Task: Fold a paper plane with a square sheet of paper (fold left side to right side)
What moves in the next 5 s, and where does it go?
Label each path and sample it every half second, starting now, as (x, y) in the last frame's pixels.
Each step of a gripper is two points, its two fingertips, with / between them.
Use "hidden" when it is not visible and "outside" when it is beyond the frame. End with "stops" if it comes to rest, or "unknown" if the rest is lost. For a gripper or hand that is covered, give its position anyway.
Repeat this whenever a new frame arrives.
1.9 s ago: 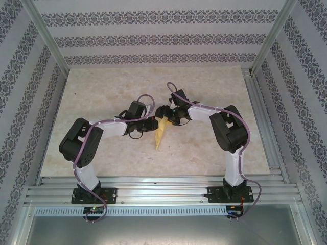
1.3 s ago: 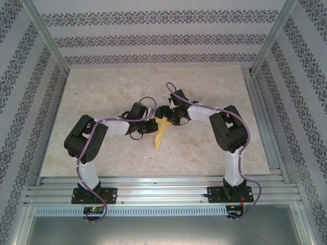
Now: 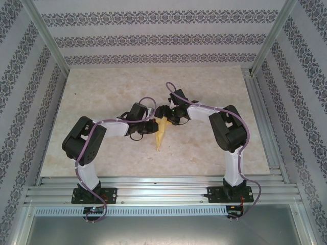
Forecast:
robot's left gripper: (158, 129)/(158, 129) (157, 130)/(157, 130) (157, 131)/(157, 131) (158, 131)/(158, 131) (158, 131)/(158, 131) (158, 131)/(158, 131) (158, 131)/(158, 131) (158, 131)/(158, 131) (158, 131)/(158, 131) (150, 128)/(153, 127) (162, 139)/(163, 139)
robot's right gripper: (156, 117)/(165, 122) (156, 117)/(165, 122) (156, 117)/(165, 122) (166, 109)/(172, 113) (160, 126)/(162, 127) (159, 130)/(160, 130) (160, 131)/(160, 131) stops

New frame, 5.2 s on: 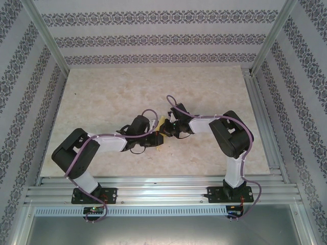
robot's left gripper: (164, 141)/(164, 141) (165, 140)/(166, 140) (162, 145)/(162, 145) (161, 146)/(162, 146) stops
robot's right gripper: (159, 133)/(159, 133) (159, 133)/(159, 133) (159, 133)/(159, 133) (159, 132)/(161, 133) (167, 126)/(167, 126) (161, 139)/(161, 139) (159, 133)/(159, 133) (159, 124)/(159, 124) (168, 111)/(168, 111) (162, 132)/(162, 132) (156, 133)/(156, 133)

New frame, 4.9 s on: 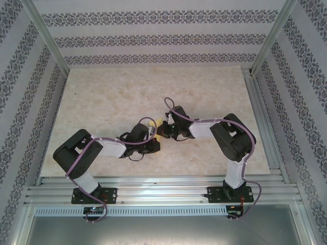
yellow folded paper: (157, 131) (155, 131) (154, 132) (155, 133) (156, 134) (156, 134) (156, 135) (152, 134) stops
robot's left gripper: (160, 148)/(160, 148) (159, 148)/(159, 148) (157, 155)/(157, 155) (137, 137)/(141, 135) (149, 126)/(155, 124) (158, 129)/(165, 128) (160, 130)/(162, 130) (152, 132)/(152, 132) (150, 132)/(150, 132) stops
robot's right gripper: (157, 134)/(157, 134) (153, 132)/(153, 132) (154, 132)/(154, 132) (155, 125)/(157, 126) (171, 122)/(172, 123) (180, 124)/(181, 125) (181, 125)/(183, 126) (178, 126)/(179, 127) (160, 134)/(160, 134) (151, 142)/(151, 142) (148, 145)/(148, 145)

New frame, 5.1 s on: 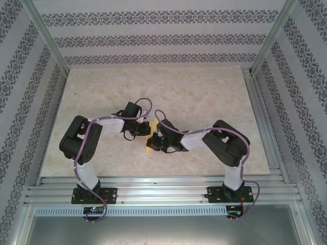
robot's right gripper: (147, 146)/(147, 146) (145, 149)/(145, 149) (145, 158)/(145, 158) (156, 138)/(156, 138) (154, 133)/(154, 133) (153, 130)/(153, 130) (153, 126)/(153, 126) (156, 117)/(156, 117) (153, 119)/(153, 119) (151, 119)/(151, 119) (156, 112)/(156, 112)

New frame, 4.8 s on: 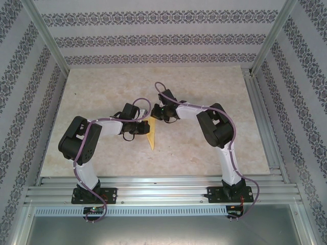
yellow folded paper: (150, 130) (149, 132) (149, 133) (149, 133) (149, 133) (151, 132) (156, 131) stops
robot's left gripper: (149, 131)/(149, 131) (147, 132)/(150, 132) (137, 111)/(147, 110) (96, 129)/(113, 123) (94, 132)/(111, 127) (94, 133)/(111, 127) (94, 133)/(111, 127) (108, 131)/(120, 127) (139, 130)/(146, 126) (151, 123)/(156, 121) (155, 120)/(155, 120)
robot's right gripper: (152, 116)/(152, 116) (164, 110)/(165, 111) (165, 122)/(170, 122) (139, 135)/(144, 134) (144, 137)/(149, 136) (147, 137)/(152, 136) (153, 138)/(157, 137) (158, 131)/(164, 129) (171, 125)/(177, 125) (169, 124)/(175, 124) (164, 132)/(170, 131)

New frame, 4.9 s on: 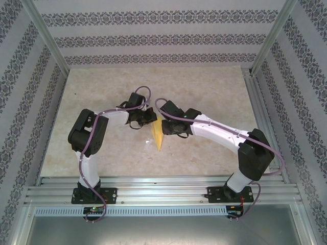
yellow folded paper: (157, 131) (152, 130) (149, 137) (150, 137) (159, 133) (167, 130) (174, 124) (176, 120) (177, 121) (179, 120) (180, 120)
robot's left gripper: (157, 119)/(157, 119) (147, 120)/(147, 120) (143, 128)/(143, 128) (144, 130)/(144, 130) (145, 130)/(145, 130) (145, 124)/(149, 119) (127, 104)/(137, 95) (118, 115)/(130, 108) stops
robot's right gripper: (166, 129)/(171, 129) (160, 133)/(168, 131) (148, 144)/(157, 140) (146, 145)/(155, 139) (149, 146)/(154, 142) (159, 143)/(159, 143) (180, 121)/(180, 121) (178, 124)/(180, 124) (180, 130)/(184, 130) (182, 130)/(184, 130) (186, 129)/(190, 129)

